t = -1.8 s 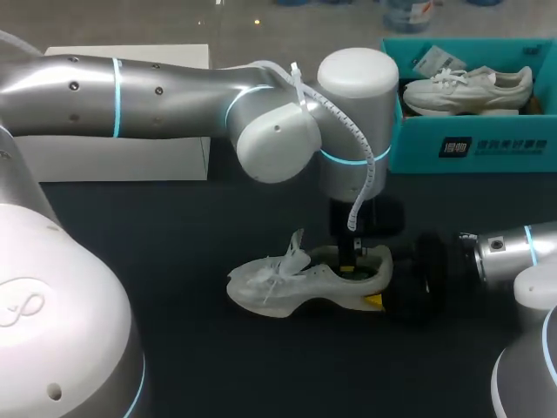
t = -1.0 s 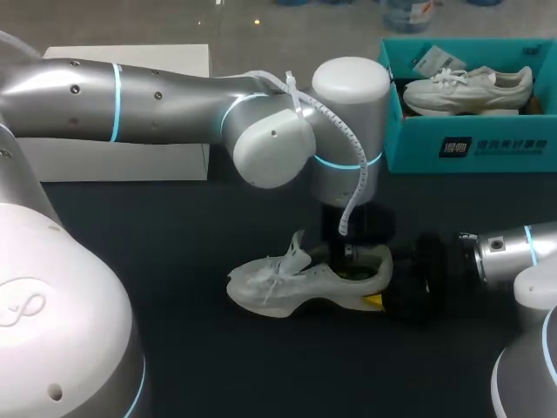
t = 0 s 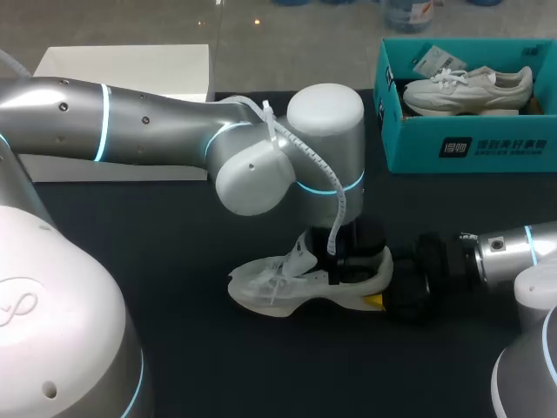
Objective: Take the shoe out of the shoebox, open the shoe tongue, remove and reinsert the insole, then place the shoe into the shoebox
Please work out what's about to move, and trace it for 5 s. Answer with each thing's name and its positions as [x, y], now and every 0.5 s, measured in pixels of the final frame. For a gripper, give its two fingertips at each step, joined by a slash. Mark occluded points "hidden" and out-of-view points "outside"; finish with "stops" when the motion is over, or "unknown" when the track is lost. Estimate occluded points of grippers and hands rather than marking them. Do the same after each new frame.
blue and black insole: [315, 280] [315, 280] [315, 280] [317, 276] [320, 269] [326, 263] [331, 266] [332, 265] [336, 261] [355, 234] [362, 213]
robot's left gripper: [336, 281]/[336, 291] [334, 281]/[334, 284] [335, 276]/[336, 278] [335, 271]/[336, 273] [336, 256]/[336, 257] [343, 252]/[343, 253] [349, 247]/[349, 263] [341, 259]/[342, 270] [348, 259]/[348, 260] [358, 237]/[358, 238] [363, 196]/[362, 197]

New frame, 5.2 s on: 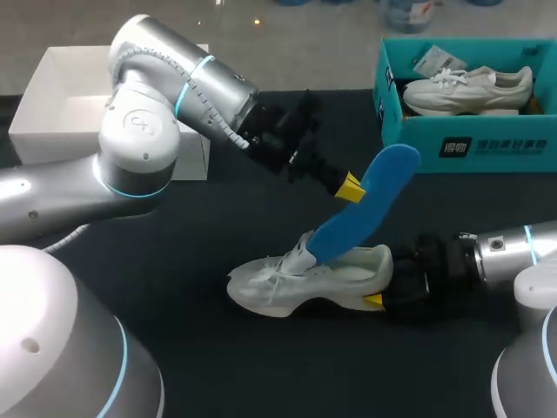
blue and black insole: [362, 207] [362, 207] [362, 207] [370, 206] [373, 203] [359, 200] [354, 205] [343, 215] [330, 222] stops
robot's left gripper: [362, 196]/[362, 197] [361, 196]/[361, 197] [361, 196]/[361, 197] [373, 187]/[373, 188] [372, 180]/[372, 181] [351, 170]/[351, 170] [340, 169]/[340, 169] [329, 186]/[328, 185] [314, 192]/[313, 192] stops

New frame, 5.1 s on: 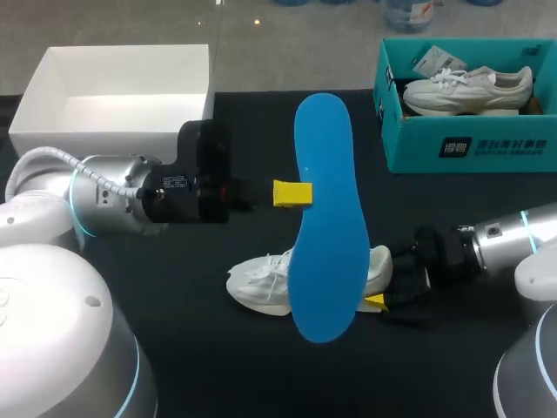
robot's right gripper: [367, 302]/[366, 265] [372, 298]/[372, 263] [373, 291]/[370, 256] [369, 271]/[368, 242] [374, 276]/[377, 241] [387, 273]/[387, 237] [384, 271]/[385, 235] [379, 271]/[384, 234] [379, 271]/[384, 235] [373, 267]/[376, 230] [348, 259]/[348, 224]

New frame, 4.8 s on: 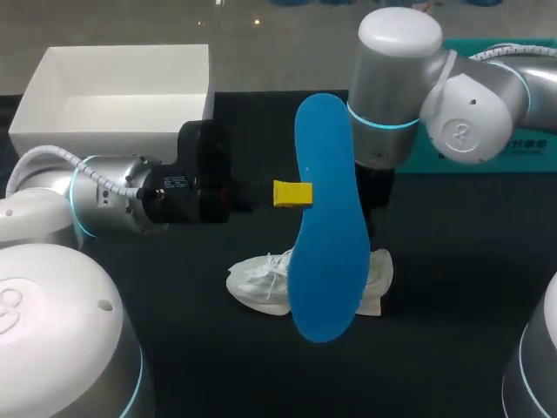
white sneaker: [310, 282] [310, 282] [310, 282] [308, 277] [302, 266] [302, 253] [311, 238] [316, 233] [316, 241] stops
robot's right gripper: [358, 260]/[359, 224] [339, 264]/[338, 231] [331, 268]/[331, 238] [329, 262]/[329, 255] [328, 252]/[328, 250] [321, 250]/[322, 249] [333, 236]/[334, 235] [332, 240]/[333, 240] [324, 237]/[336, 241] [340, 227]/[366, 240] [357, 186]/[370, 210]

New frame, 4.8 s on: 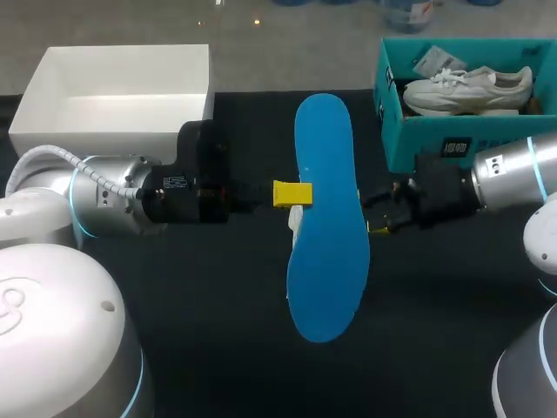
blue and black insole: [328, 223] [316, 205] [313, 179] [317, 163] [321, 163] [323, 161] [328, 165] [343, 166] [346, 168] [345, 177] [339, 178]
robot's left gripper: [312, 193]/[311, 193] [307, 194]/[306, 195] [296, 168]/[296, 169] [303, 161]/[302, 163] [306, 163]/[306, 165] [309, 158]/[309, 160] [314, 168]/[314, 169] [336, 170]/[336, 171] [332, 167]/[321, 183] [328, 129]/[290, 161] [341, 123]/[291, 147]
robot's right gripper: [345, 210]/[367, 228] [384, 160]/[381, 191] [392, 145]/[386, 177] [392, 142]/[386, 175] [387, 125]/[383, 160] [382, 127]/[378, 162] [369, 123]/[366, 159] [352, 140]/[351, 151] [353, 149]/[353, 151] [350, 162]/[350, 164] [343, 160]/[343, 162]

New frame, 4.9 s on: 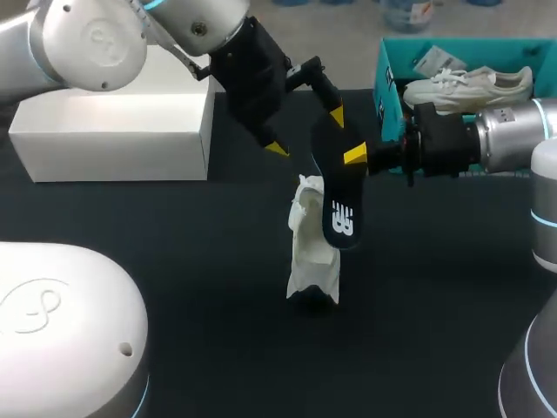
blue and black insole: [339, 179] [338, 178] [337, 177] [336, 177] [348, 175] [351, 168] [347, 163] [342, 162] [336, 167] [329, 173] [321, 178]
robot's left gripper: [339, 123]/[290, 149] [350, 115]/[294, 130] [359, 119]/[300, 127] [366, 113]/[309, 128] [348, 118]/[300, 144] [336, 117]/[302, 151] [330, 132]/[321, 150] [334, 143]/[332, 154] [339, 149]/[338, 153] [336, 155]/[335, 158] [319, 164]/[318, 167]
robot's right gripper: [344, 161]/[344, 163] [338, 161]/[338, 163] [337, 159]/[337, 161] [341, 159]/[341, 161] [352, 156]/[353, 158] [357, 146]/[357, 148] [351, 143]/[351, 145] [347, 143]/[347, 145] [343, 146]/[343, 148] [345, 143]/[344, 155] [385, 165]/[394, 195]

